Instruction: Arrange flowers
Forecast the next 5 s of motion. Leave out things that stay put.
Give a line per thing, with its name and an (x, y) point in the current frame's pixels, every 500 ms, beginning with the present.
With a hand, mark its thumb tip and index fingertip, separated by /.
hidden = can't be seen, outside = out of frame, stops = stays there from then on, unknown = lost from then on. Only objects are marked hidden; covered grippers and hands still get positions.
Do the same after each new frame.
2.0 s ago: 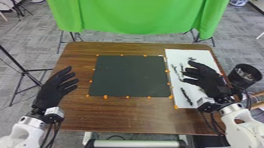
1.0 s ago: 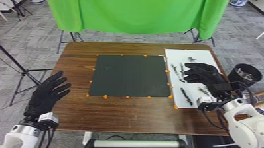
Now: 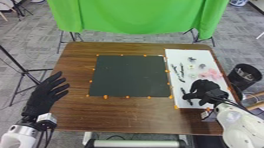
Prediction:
right hand: (182, 97)/(191, 91) (181, 101)/(191, 94) (183, 101)/(190, 95) (184, 100)/(189, 94) (182, 98)/(186, 94) (182, 96)/(187, 91) (178, 94)/(191, 89) (179, 98)/(187, 92) (181, 99)/(184, 94) (180, 95)/(184, 90) (164, 80)/(167, 76)

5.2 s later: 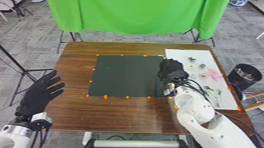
left hand: (54, 76)/(56, 71) (56, 74)/(58, 68) (64, 70)/(66, 64) (70, 66)/(72, 61) (75, 64)/(78, 59) (77, 64)/(79, 58) (77, 64)/(79, 58) (62, 72)/(64, 67) (58, 77)/(59, 72) stops
right hand: (158, 74)/(161, 70) (127, 71)/(130, 67) (111, 78)/(114, 74) (106, 86)/(108, 81) (103, 87)/(106, 83) (103, 88)/(105, 83) (102, 87)/(106, 83) (111, 76)/(121, 70) (167, 72)/(180, 67) (194, 83)/(210, 79) (208, 95)/(223, 90)

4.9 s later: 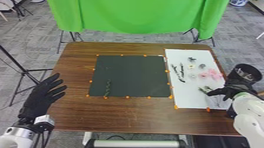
three-branched green sprig: (210, 95) (211, 95) (205, 86) (196, 74) (172, 73) (135, 83) (129, 85) (126, 86) stops
left hand: (57, 79)/(59, 74) (57, 80)/(59, 74) (57, 80)/(59, 75) (57, 80)/(58, 75) (58, 80)/(60, 75) (60, 81)/(62, 75) (62, 80)/(64, 74) (63, 79)/(65, 74) (62, 80)/(63, 75) (60, 81)/(62, 76) (59, 81)/(61, 76)
right hand: (207, 94)/(224, 89) (209, 98)/(219, 94) (201, 90)/(209, 86) (190, 77)/(198, 75) (167, 77)/(173, 74) (133, 88)/(137, 84) (129, 89)/(133, 85) (128, 90)/(132, 85) (139, 74)/(149, 70) (156, 65)/(168, 62) (174, 71)/(183, 68)

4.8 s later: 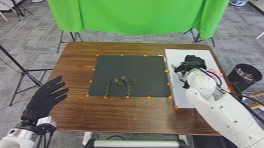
forked dark green sprig: (179, 73) (179, 73) (180, 73) (180, 73) (174, 73) (166, 71) (153, 79) (148, 86) stops
right hand: (174, 71)/(184, 67) (174, 72)/(183, 69) (175, 74)/(182, 71) (175, 75)/(179, 72) (169, 73)/(173, 70) (160, 70)/(165, 68) (150, 79)/(154, 76) (147, 88)/(150, 84) (148, 89)/(151, 85) (147, 87)/(153, 82) (149, 80)/(160, 75)

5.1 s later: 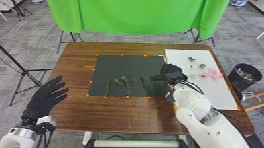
white flower: (192, 76) (192, 76) (192, 76) (192, 76) hidden hidden (110, 73) (104, 78) (96, 85) (98, 91) (98, 91)
left hand: (60, 82)/(61, 76) (58, 82)/(60, 77) (59, 83)/(61, 77) (60, 83)/(61, 77) (59, 83)/(61, 77) (58, 82)/(59, 76) (57, 79)/(59, 74) (58, 77)/(59, 72) (59, 76)/(61, 70) stops
right hand: (150, 78)/(161, 73) (184, 76)/(193, 65) (189, 82)/(195, 74) (188, 80)/(192, 74) (187, 78)/(190, 73) (171, 72)/(173, 68) (127, 75)/(127, 69) (103, 79)/(101, 74) (95, 85)/(92, 79) (98, 88)/(93, 79) (113, 82)/(111, 70)

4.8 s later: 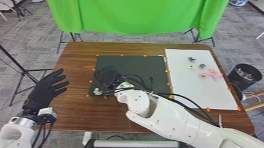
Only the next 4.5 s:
small pink flower: (203, 76) hidden hidden (203, 76) hidden hidden hidden (118, 65) hidden hidden
left hand: (61, 74)/(63, 69) (59, 78)/(60, 73) (56, 81)/(58, 76) (55, 82)/(57, 76) (55, 82)/(57, 76) (56, 81)/(58, 76) (57, 80)/(59, 75) (58, 79)/(60, 74) (59, 77)/(61, 72) (60, 76)/(62, 70)
right hand: (99, 87)/(95, 76) (134, 75)/(134, 61) (170, 67)/(174, 51) (198, 76)/(202, 64) (196, 78)/(198, 71) (167, 75)/(168, 67) (139, 71)/(138, 64) (116, 69)/(113, 62) (112, 72)/(108, 64) (108, 75)/(104, 66)

